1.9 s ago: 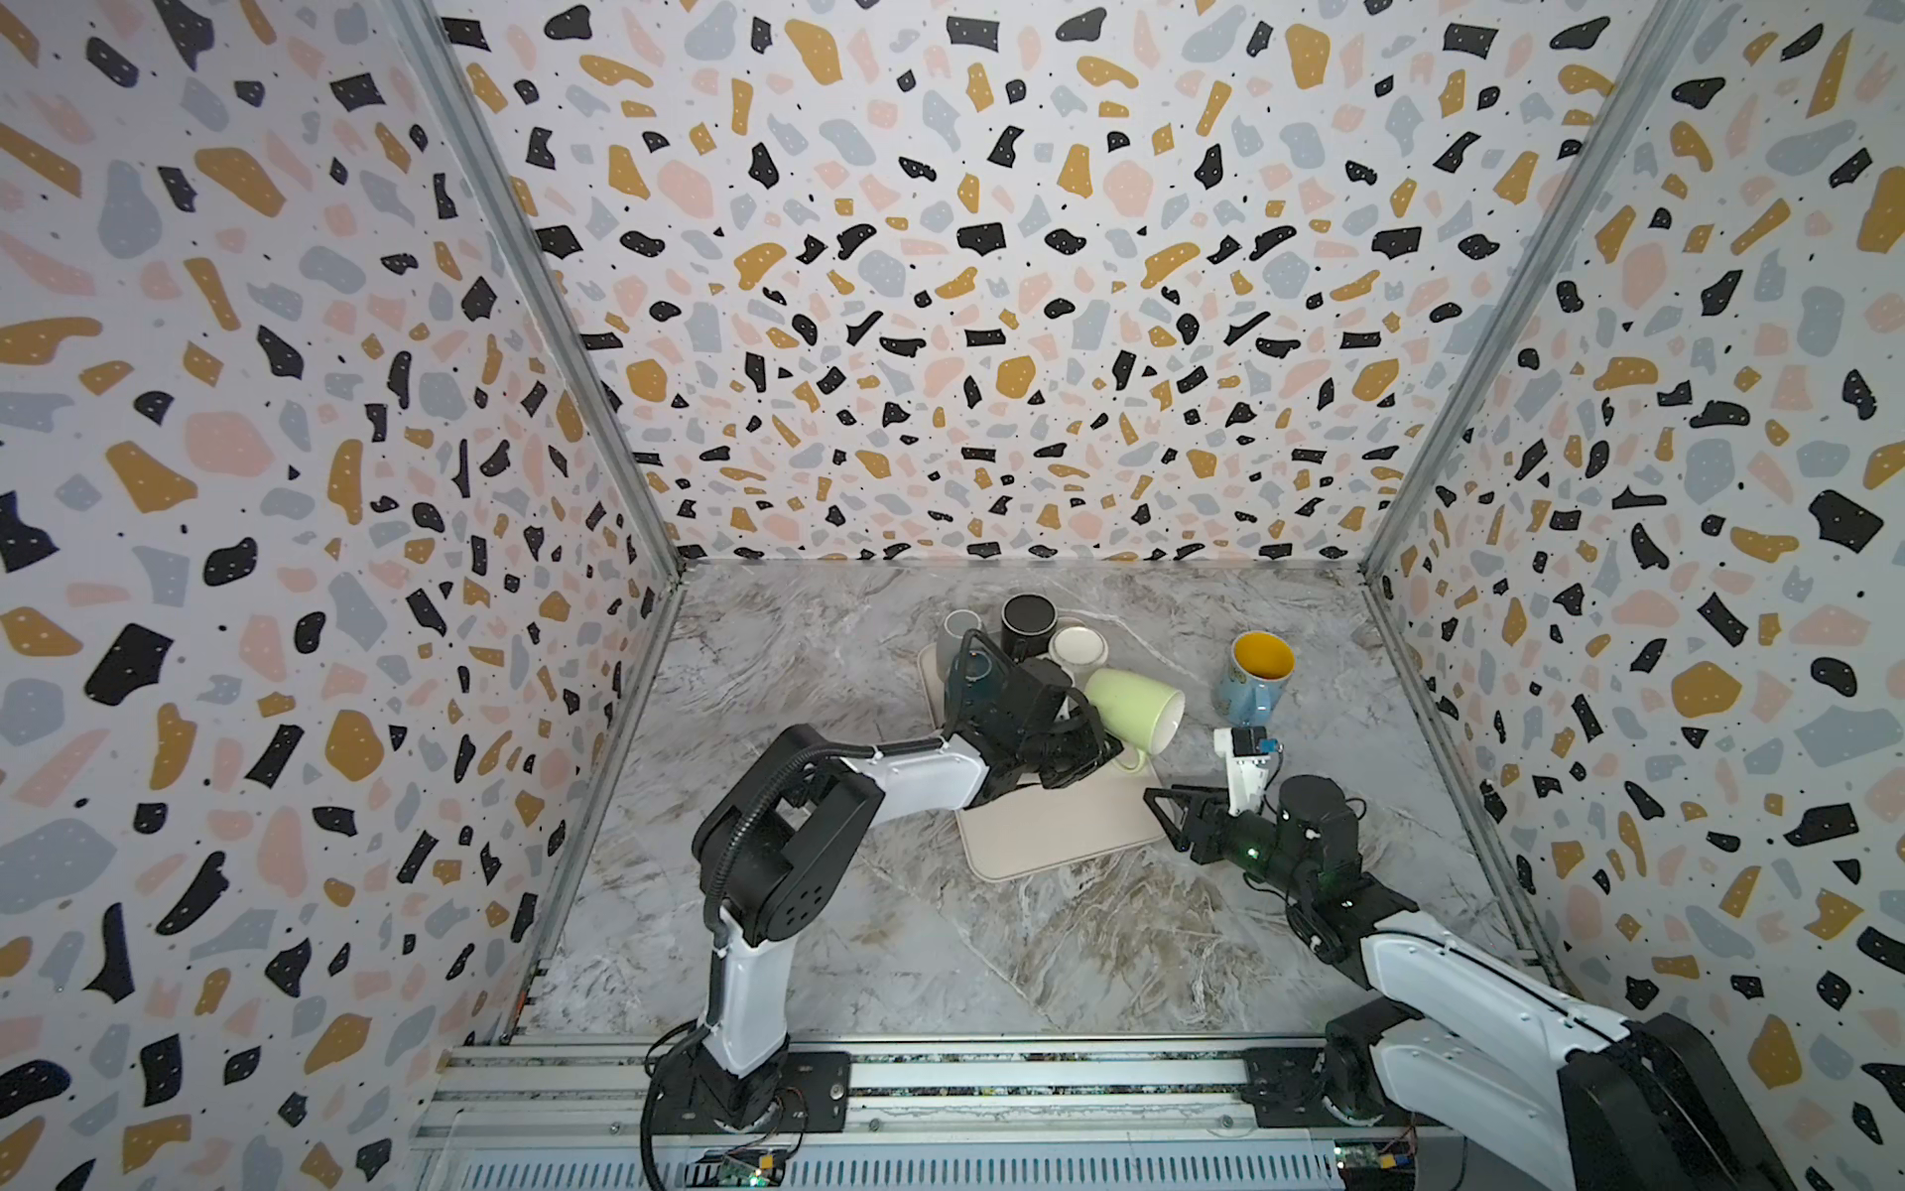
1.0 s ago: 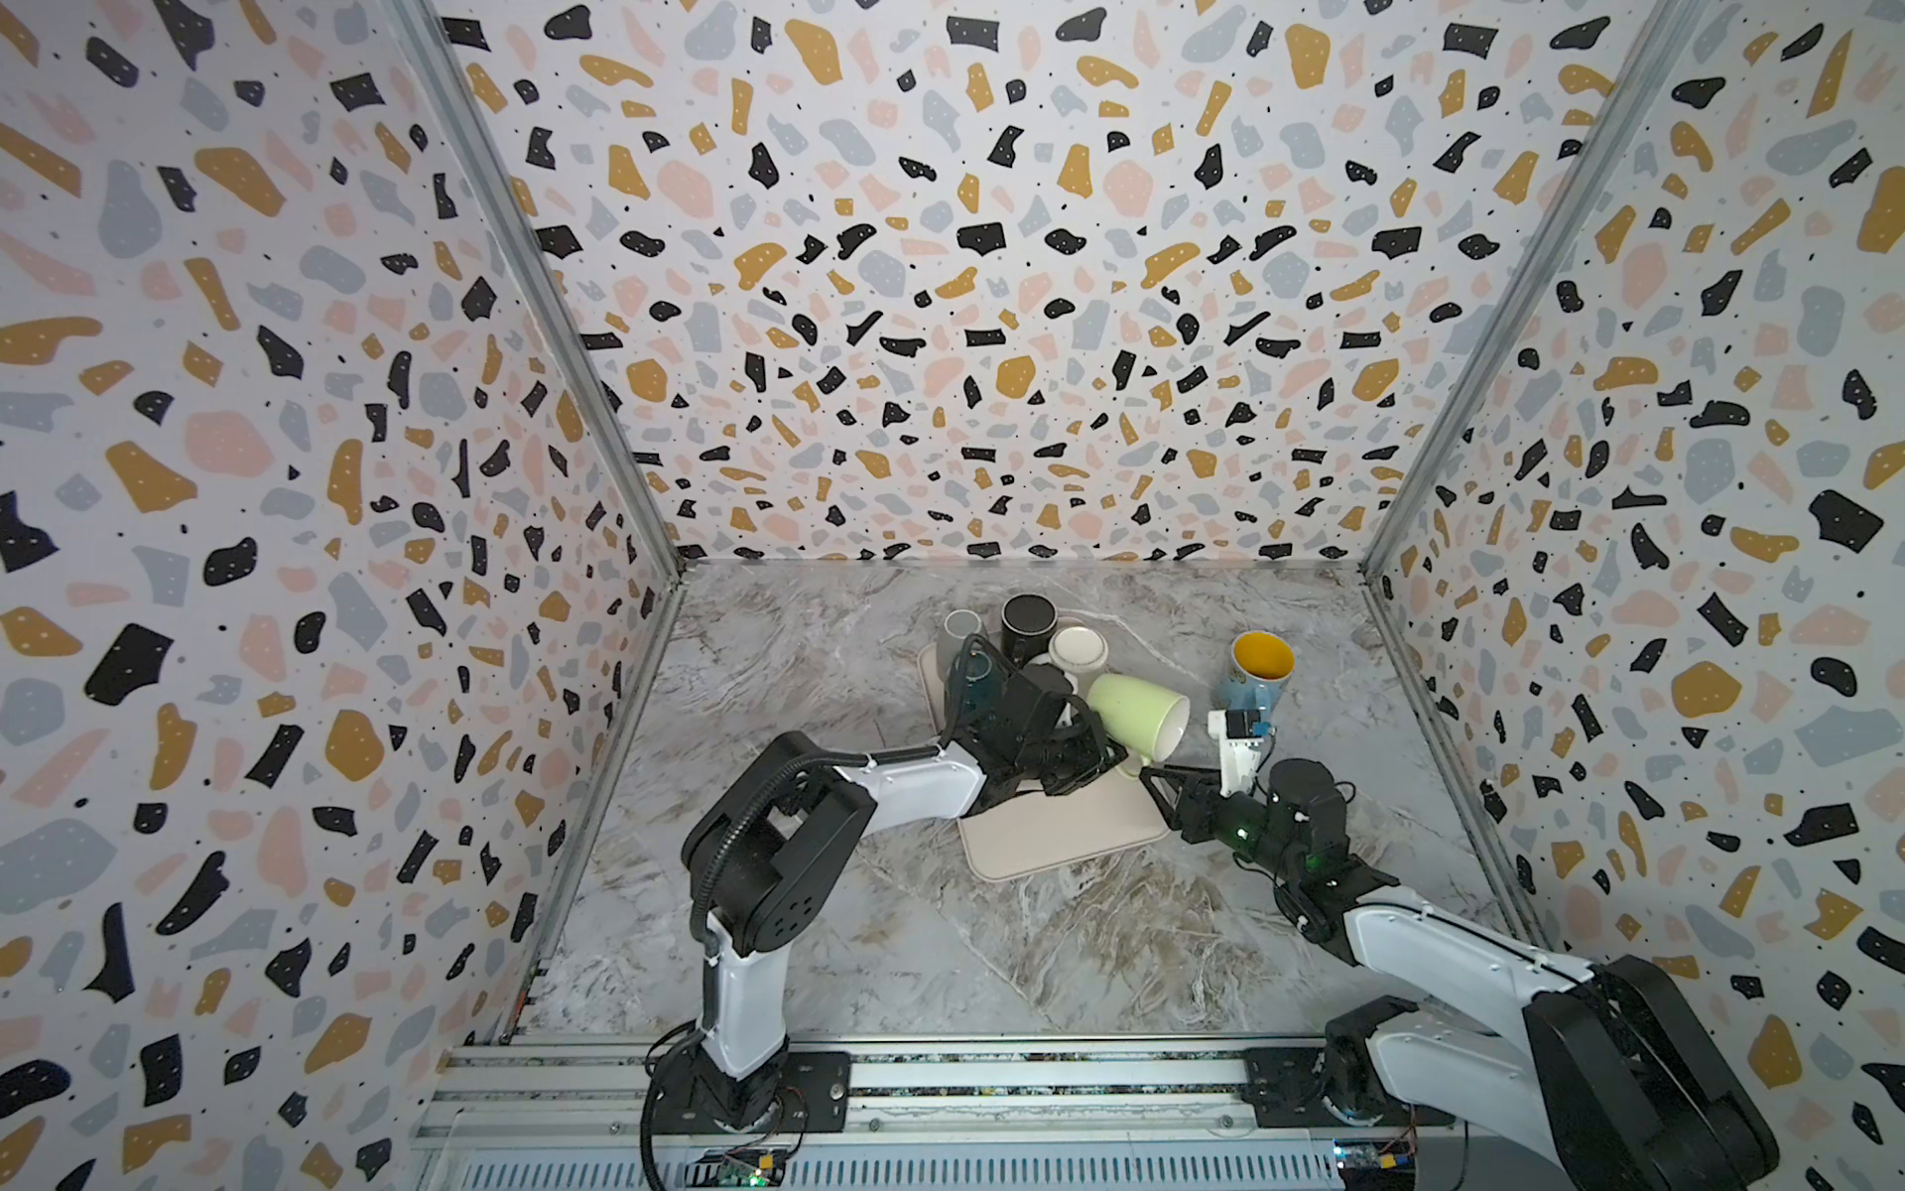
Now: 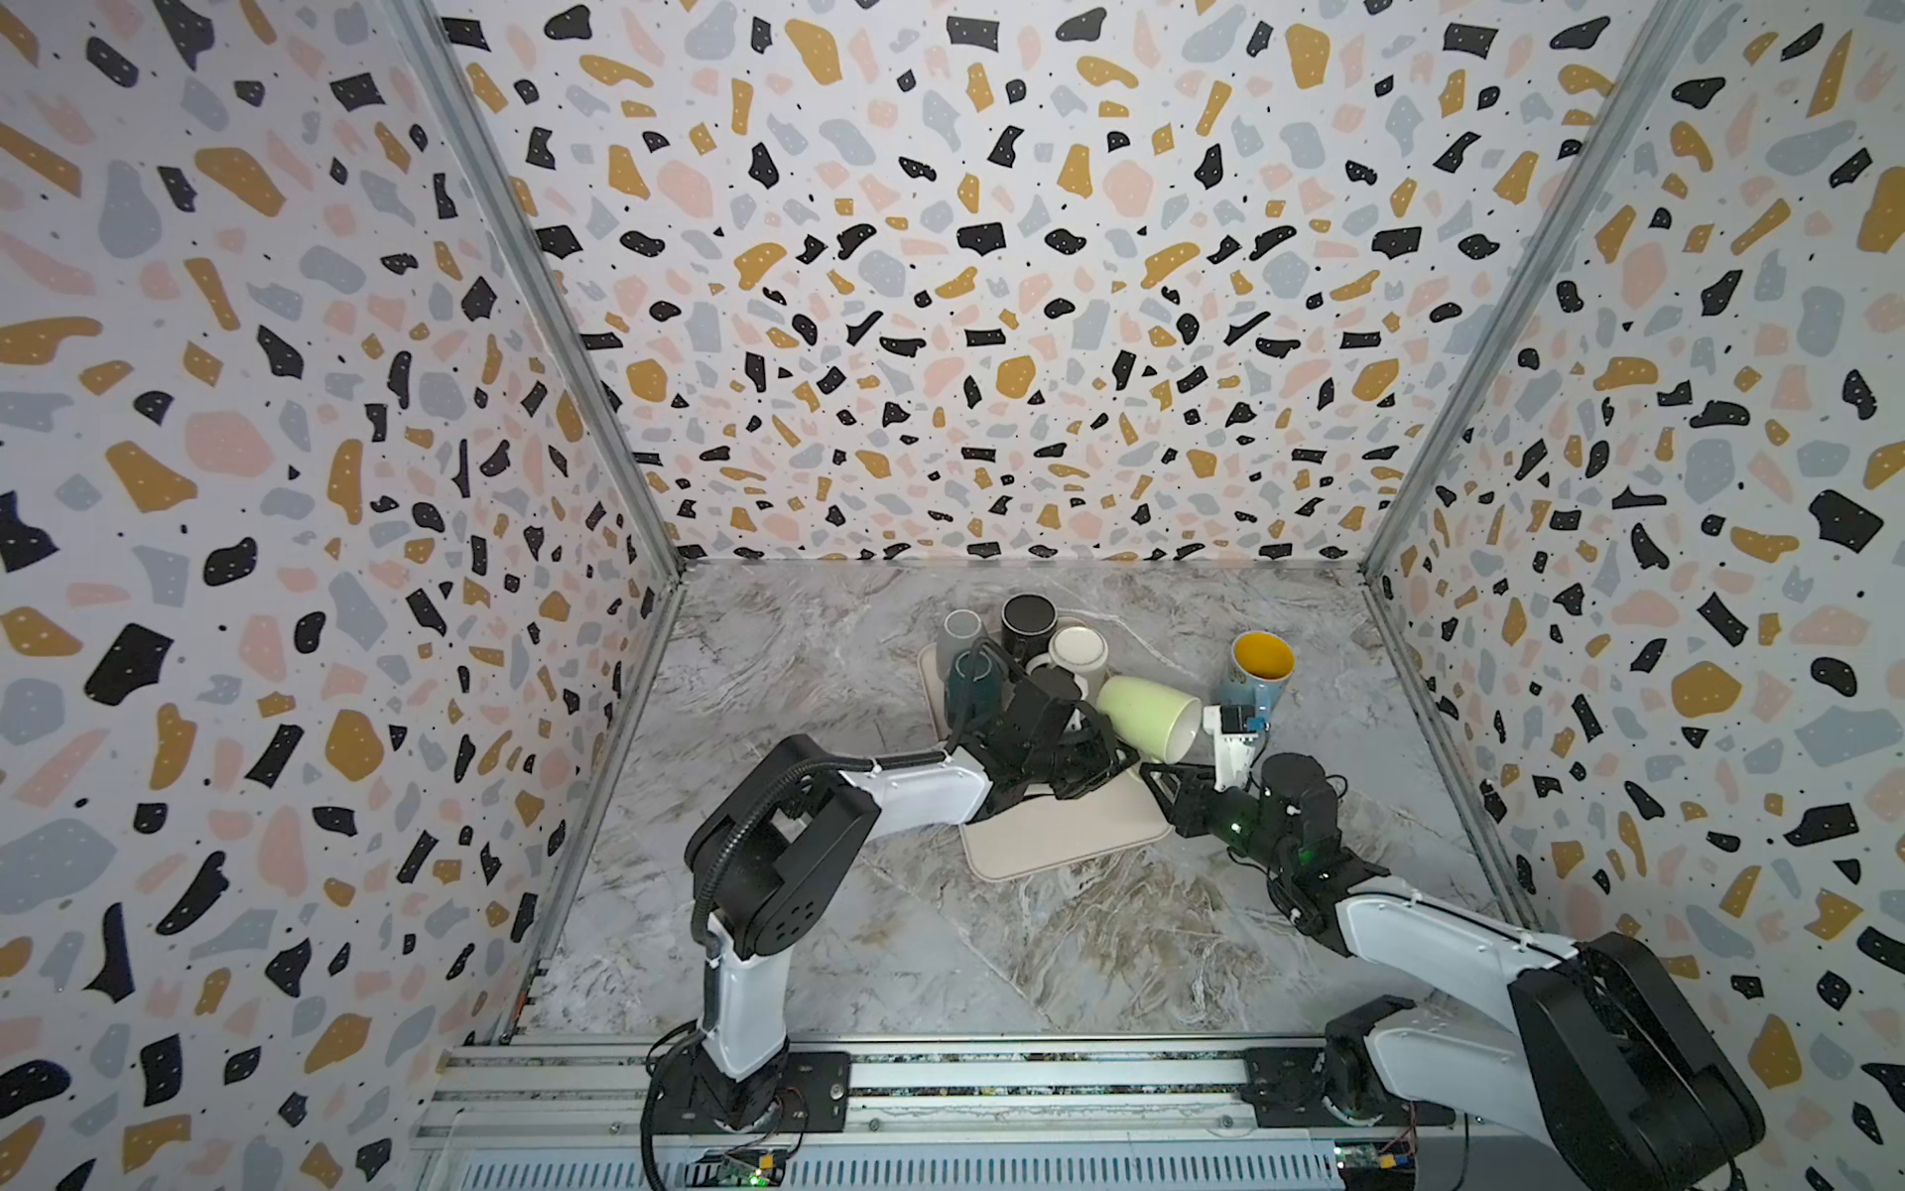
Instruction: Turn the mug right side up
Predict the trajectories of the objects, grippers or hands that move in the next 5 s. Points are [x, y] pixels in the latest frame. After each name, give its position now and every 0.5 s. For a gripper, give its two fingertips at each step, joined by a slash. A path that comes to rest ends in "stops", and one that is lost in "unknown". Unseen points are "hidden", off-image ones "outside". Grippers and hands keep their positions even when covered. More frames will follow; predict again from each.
robot's left gripper: [1139, 760]/[1142, 759] [1141, 758]/[1143, 756] [1141, 757]/[1143, 756] [1142, 756]/[1146, 754] [1145, 764]/[1161, 753] [1144, 766]/[1166, 750] [1143, 767]/[1165, 751] [1135, 766]/[1159, 752] [1120, 752]/[1157, 734] [1093, 741]/[1151, 724] [1068, 738]/[1132, 729]

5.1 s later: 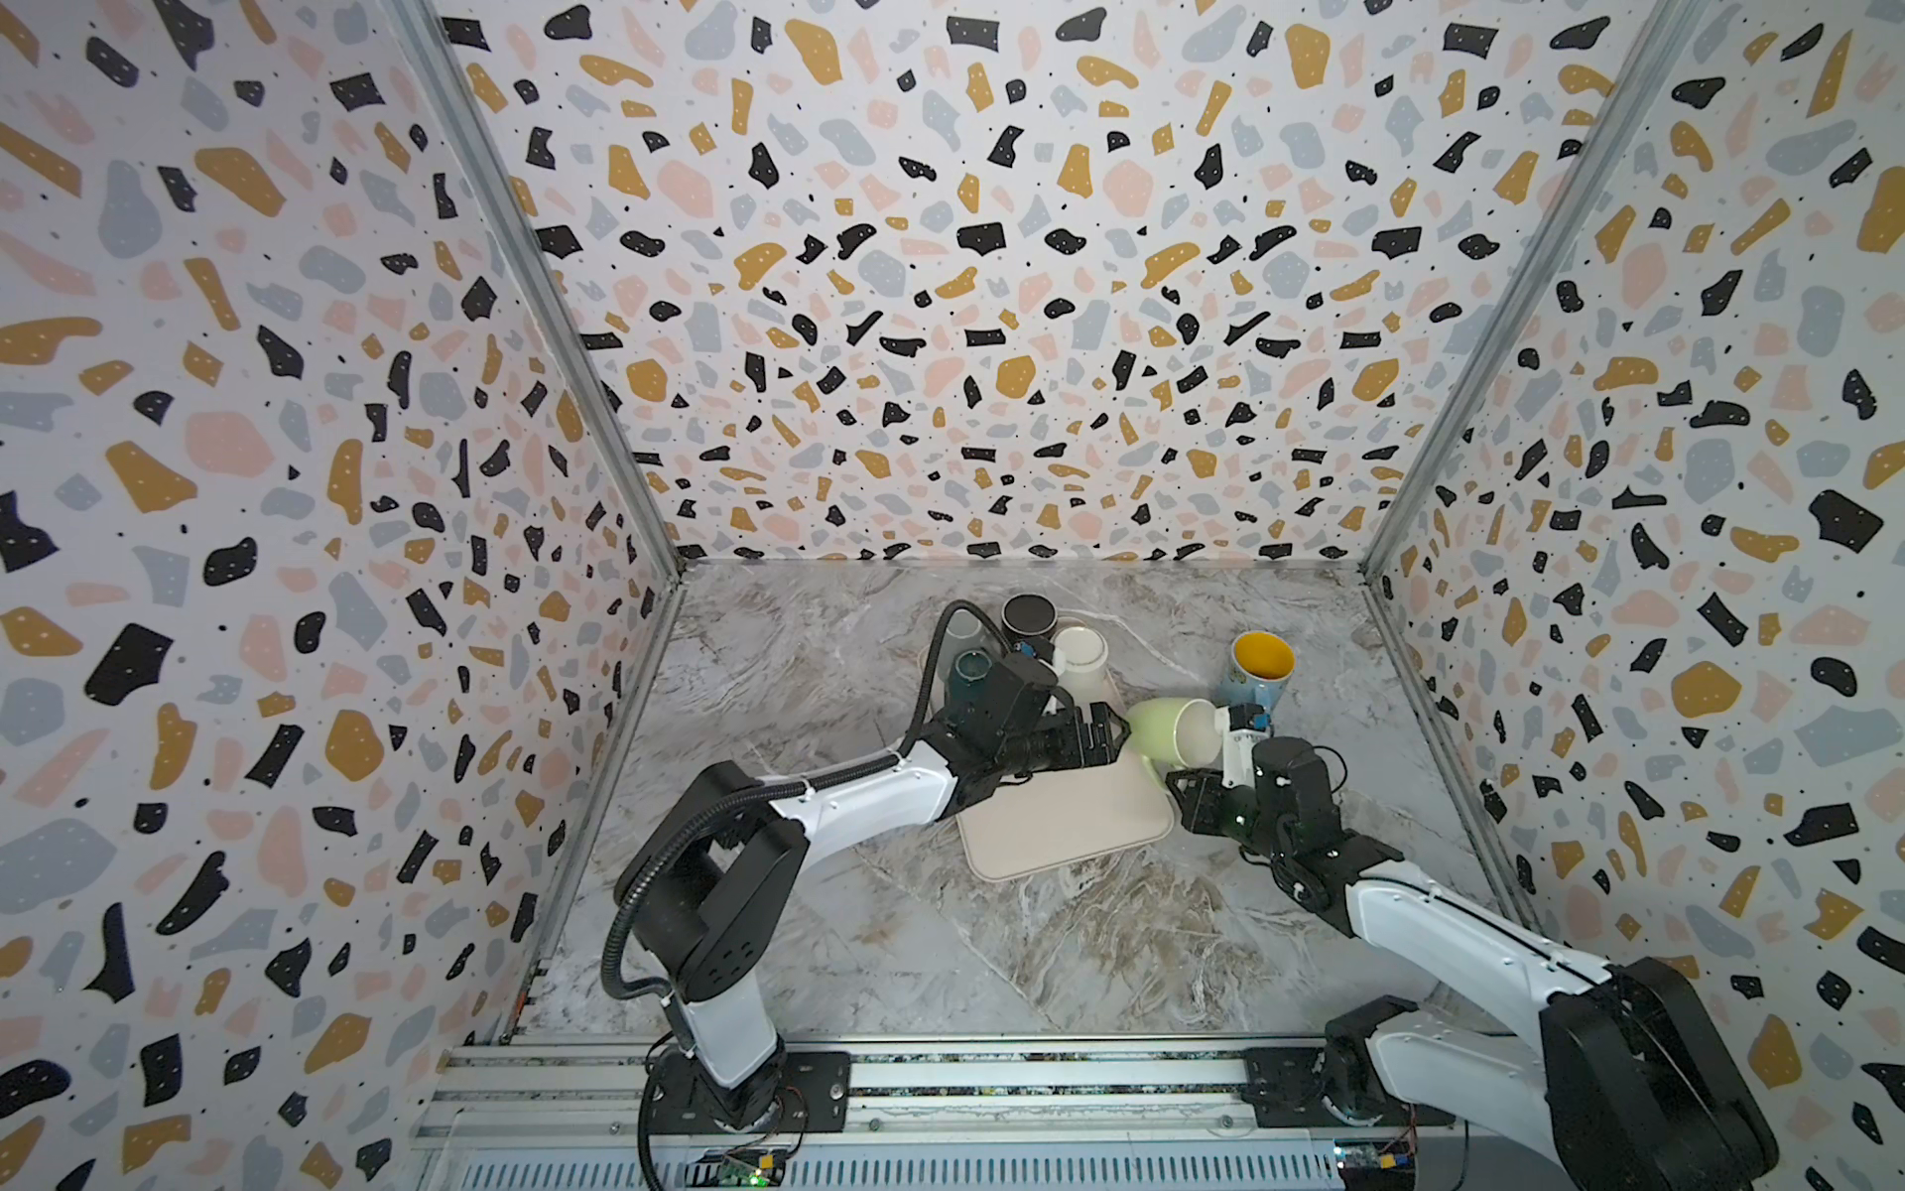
light green mug: [1173, 732] [1173, 730] [1173, 718] [1187, 689] [1191, 672] stops
robot's left gripper: [1066, 740]/[1130, 732] [1052, 741]/[1117, 736] [1001, 725]/[1073, 728] [927, 743]/[1003, 745] [917, 741]/[994, 741] [917, 741]/[994, 742] [917, 742]/[994, 742] [916, 742]/[993, 742] [913, 741]/[990, 739] [897, 744]/[977, 741] [857, 758]/[939, 751]
robot's right gripper: [1167, 779]/[1176, 780] [1169, 774]/[1178, 776] [1174, 761]/[1184, 762] [1195, 729]/[1205, 729] [1197, 705]/[1208, 705] [1198, 698]/[1208, 697] [1180, 700]/[1223, 696] [1173, 667]/[1237, 661] [1136, 681]/[1200, 677] [1047, 715]/[1105, 710] [972, 714]/[1018, 704]

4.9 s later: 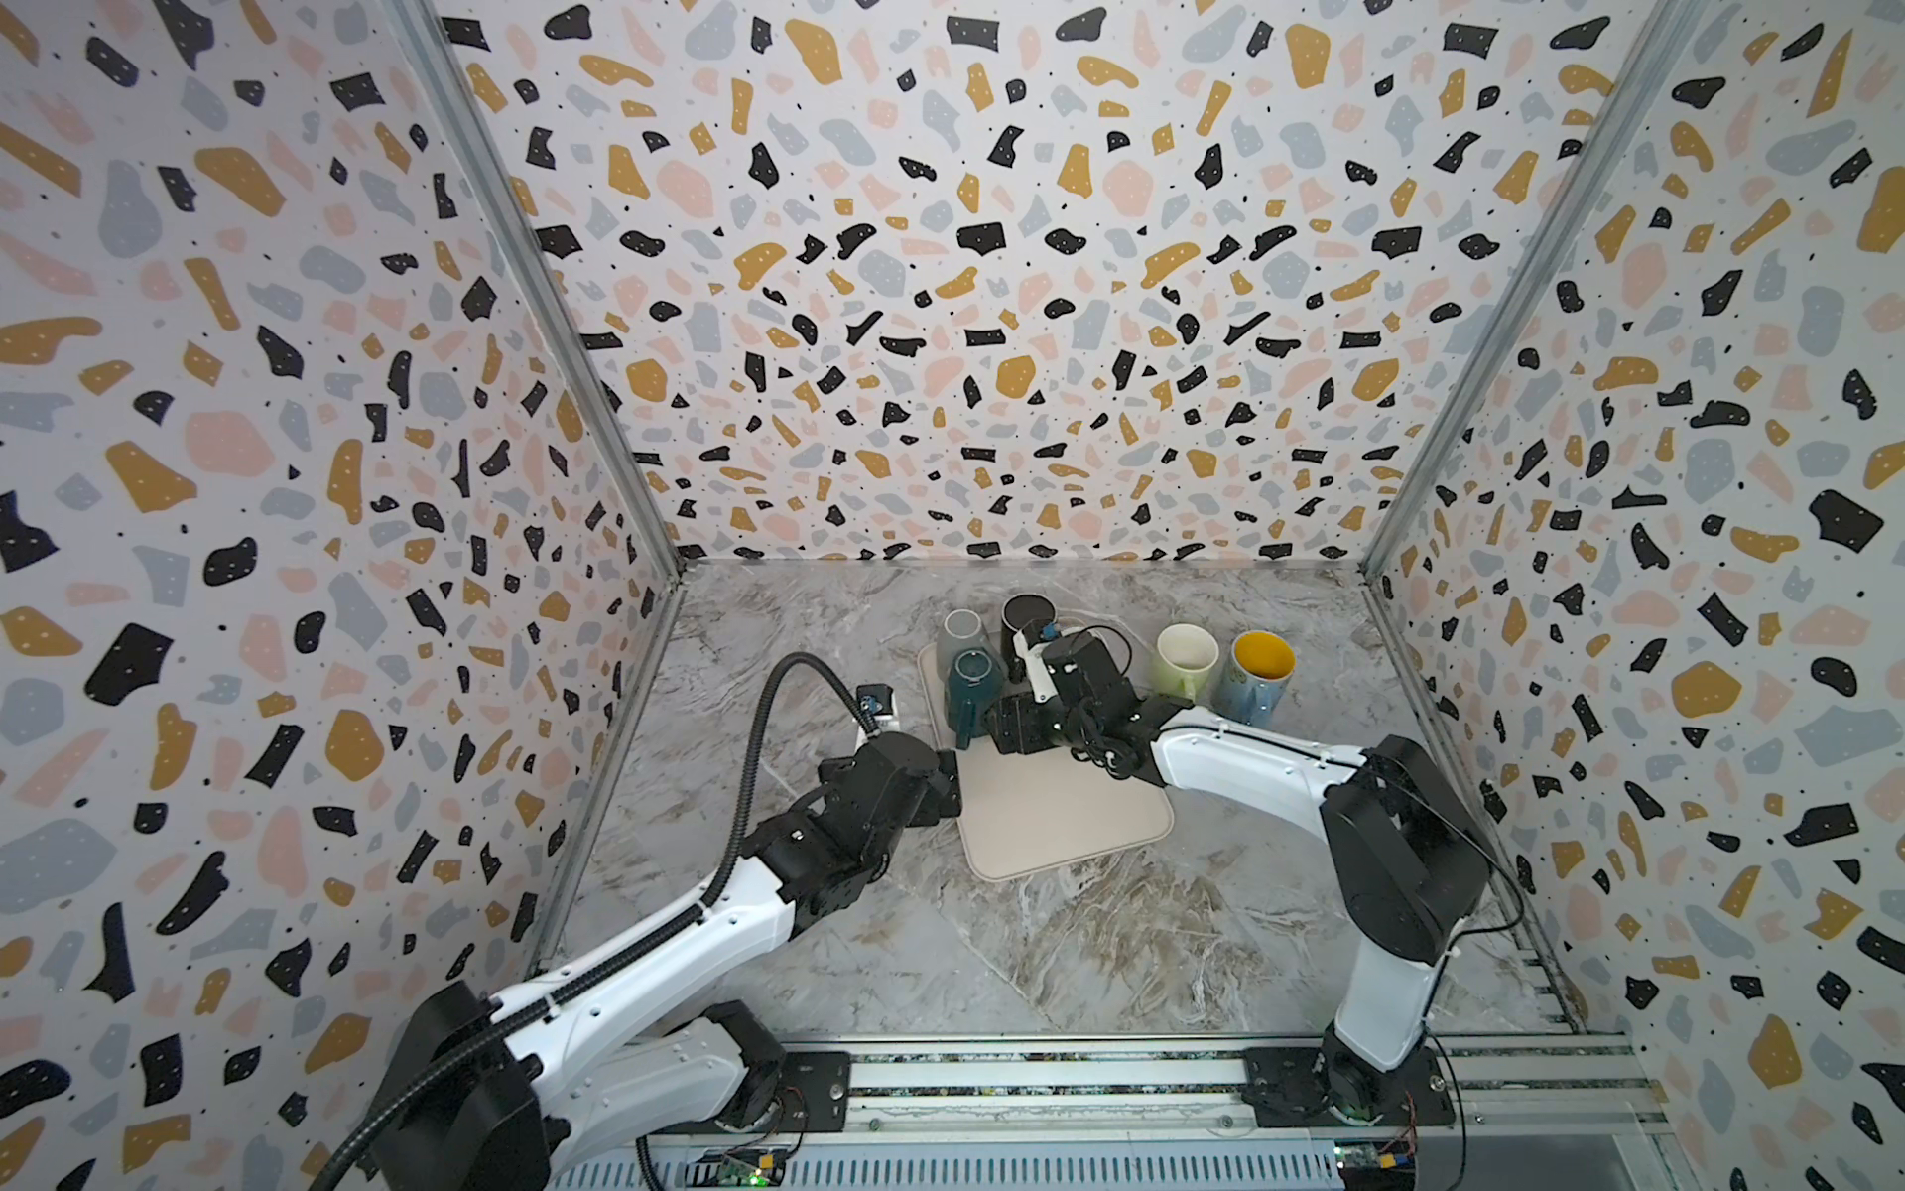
dark teal mug: [973, 691] [973, 691] [979, 691] [982, 691] [991, 688] [1021, 709] [1053, 736] stops
robot's left gripper: [865, 760]/[947, 755] [828, 775]/[911, 766] [825, 780]/[909, 770] [833, 780]/[916, 770] [841, 778]/[922, 770] [842, 775]/[923, 768] [852, 767]/[932, 759] [861, 763]/[940, 755] stops
robot's right gripper: [983, 717]/[1031, 707] [948, 724]/[992, 711] [975, 732]/[1004, 722] [997, 731]/[1019, 723] [1006, 722]/[1016, 718] [1034, 746]/[1044, 742] [1071, 776]/[1082, 773] [1078, 792]/[1093, 788] [1066, 775]/[1083, 770] stops

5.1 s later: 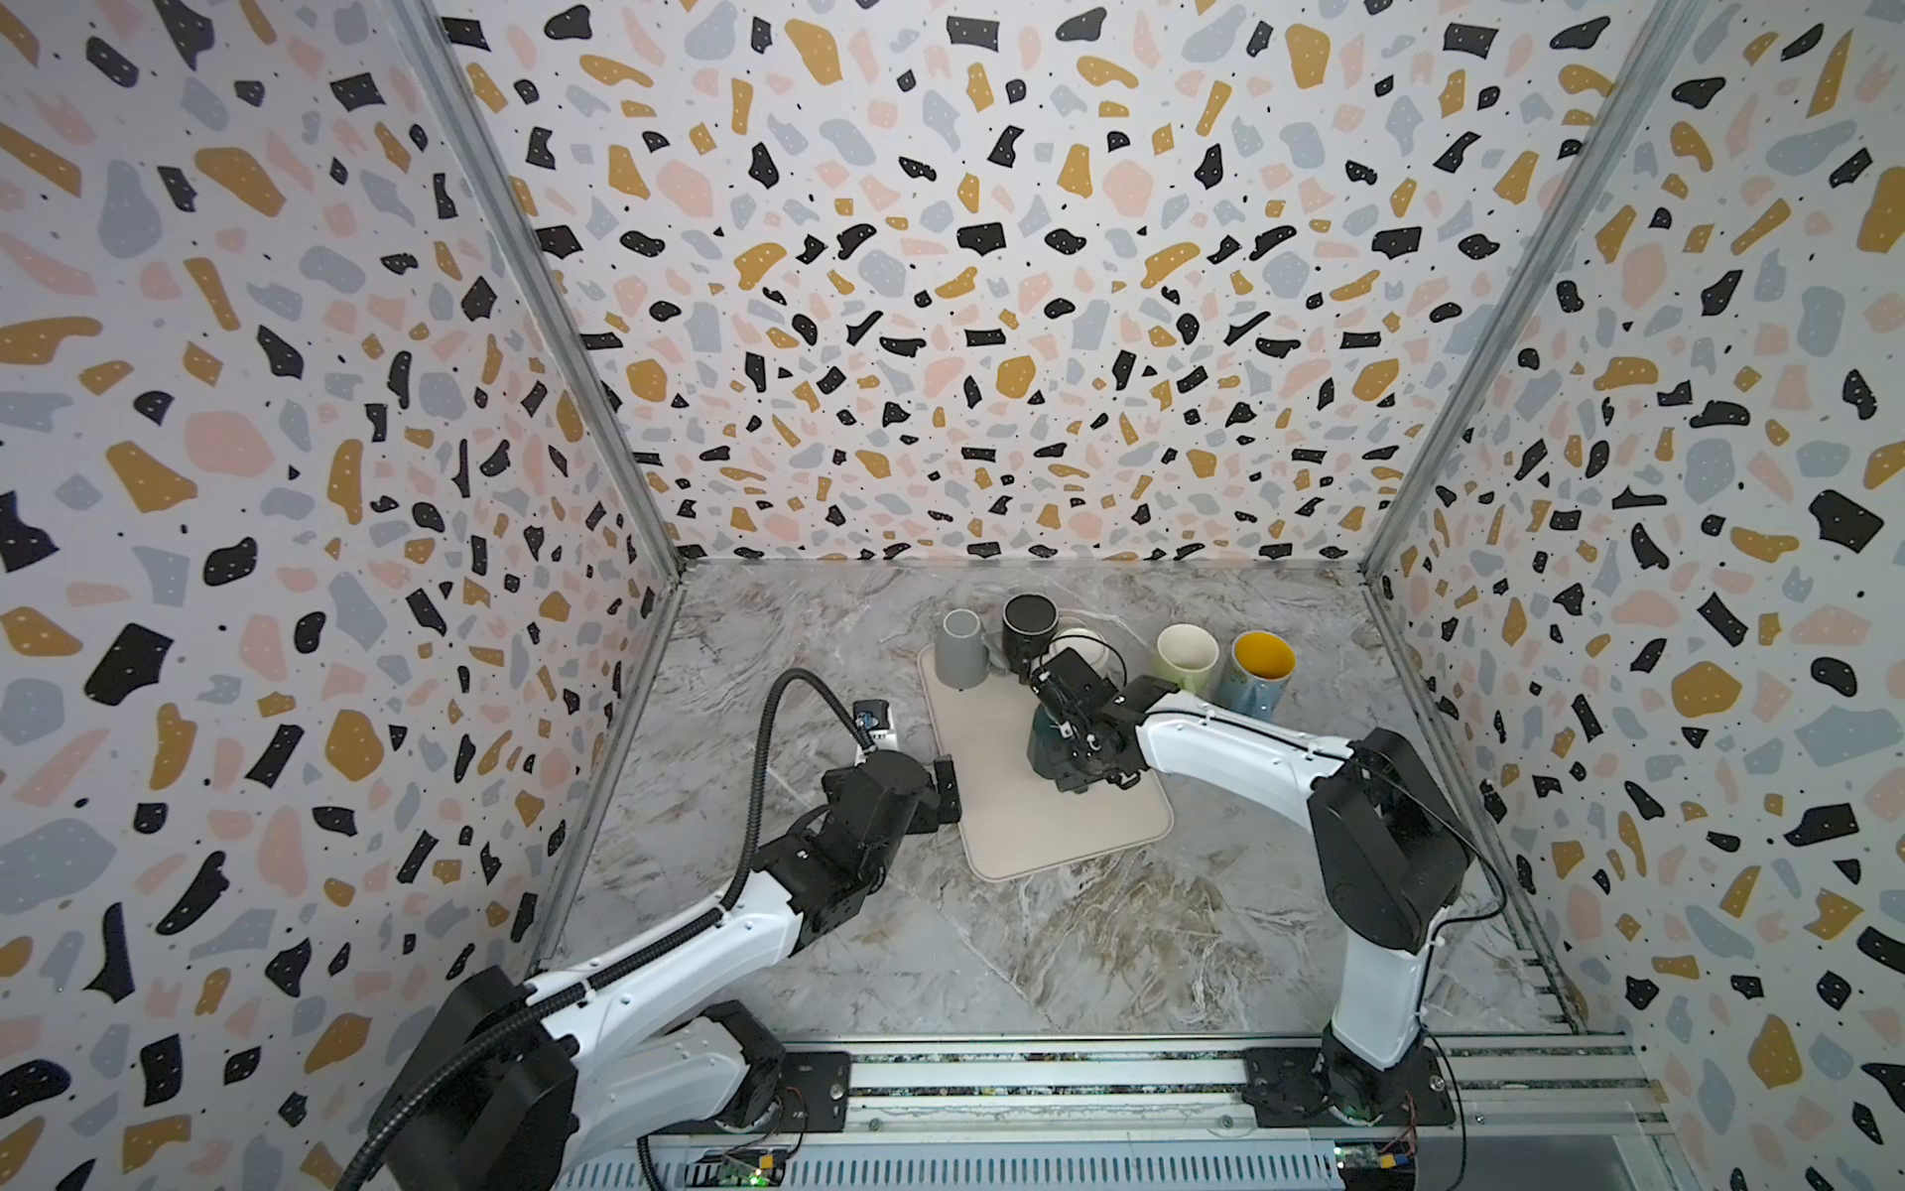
dark teal mug: [1057, 738] [1057, 734] [1057, 732] [1057, 732] [1056, 737] [1053, 741] [1054, 736] [1070, 725] [1089, 719] stops
robot's left gripper: [870, 766]/[947, 760] [870, 767]/[947, 761] [871, 768]/[949, 762] [872, 768]/[949, 763] [866, 768]/[943, 761] [866, 770]/[943, 765] [870, 773]/[947, 769] [901, 759]/[976, 757] [922, 754]/[995, 751] [942, 755]/[1012, 750] [957, 752]/[1025, 745]
robot's right gripper: [1069, 764]/[1086, 758] [1071, 758]/[1087, 751] [1074, 758]/[1086, 753] [1073, 757]/[1084, 752] [1075, 765]/[1086, 761] [1071, 766]/[1083, 762] [1075, 762]/[1085, 759] [1087, 760]/[1098, 757] [1103, 754]/[1113, 752] stops

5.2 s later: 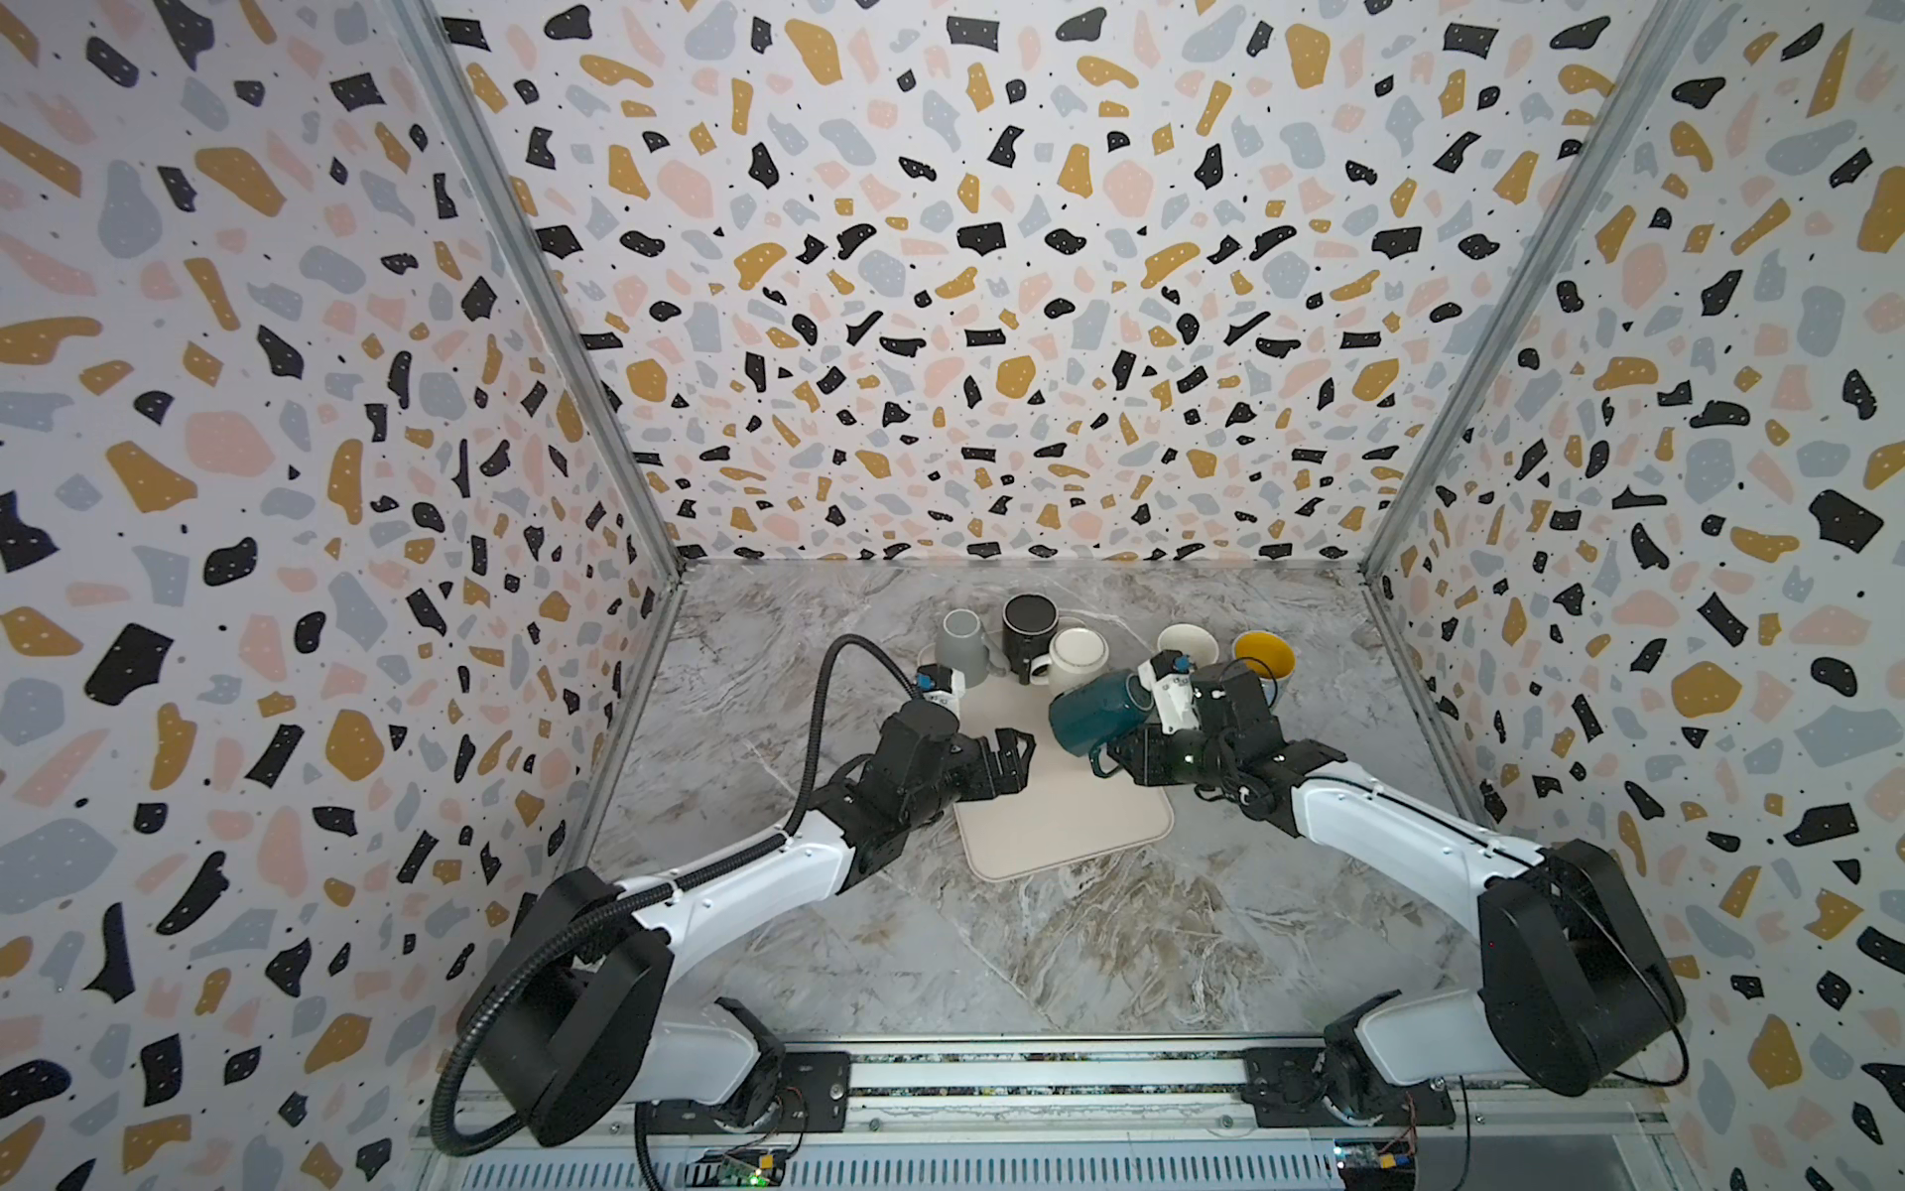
dark teal mug: [1095, 712] [1093, 700] [1092, 687] [1092, 670] [1092, 658] stops
robot's left gripper: [965, 749]/[1031, 741] [992, 742]/[1054, 733] [1024, 729]/[1078, 722] [1044, 720]/[1086, 716] [1055, 720]/[1086, 717] [1063, 721]/[1087, 719] [1070, 714]/[1089, 711] [1074, 703]/[1089, 699] stops
robot's right gripper: [1108, 748]/[1118, 747] [1099, 738]/[1107, 739] [1092, 727]/[1098, 728] [1095, 711]/[1102, 711] [1093, 698]/[1099, 700] stops

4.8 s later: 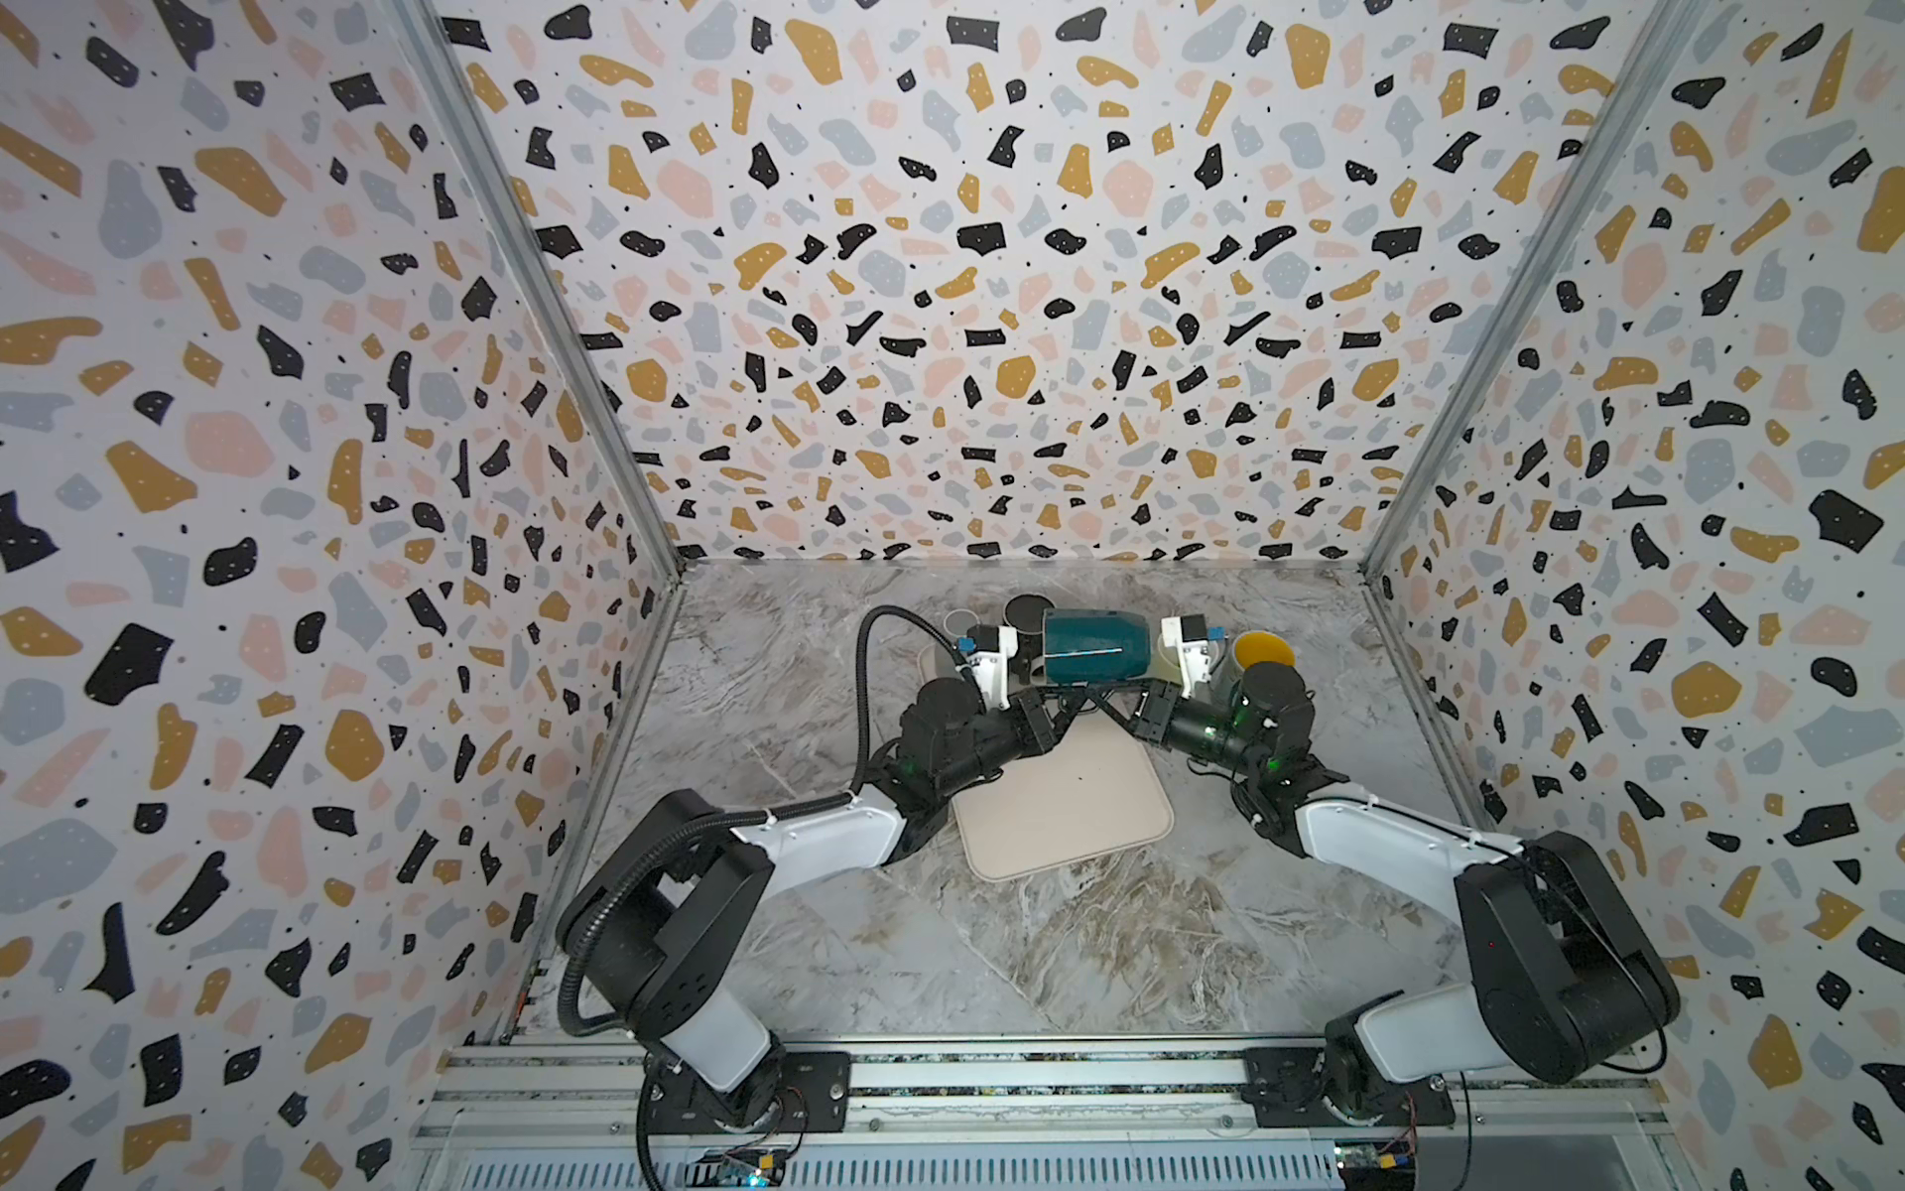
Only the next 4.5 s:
dark teal mug: [1095, 646] [1082, 654] [1022, 674] [937, 667] [864, 641] [798, 619] [789, 629] stops
robot's left gripper: [1082, 697]/[1089, 696] [1068, 691]/[1076, 690] [1016, 717]/[1025, 716] [931, 702]/[941, 700] [836, 655]/[846, 651] [801, 639]/[811, 636] [799, 652]/[808, 650] [772, 649]/[828, 630] [771, 648]/[840, 619] [816, 693]/[885, 668]
robot's right gripper: [1085, 690]/[1088, 692] [1078, 697]/[1087, 703] [1079, 700]/[1102, 705] [1106, 713]/[1138, 710] [1130, 781]/[1167, 776] [1142, 800]/[1180, 797] [1140, 808]/[1180, 807] [1134, 809]/[1181, 809] [1138, 785]/[1190, 788] [1147, 777]/[1205, 780]

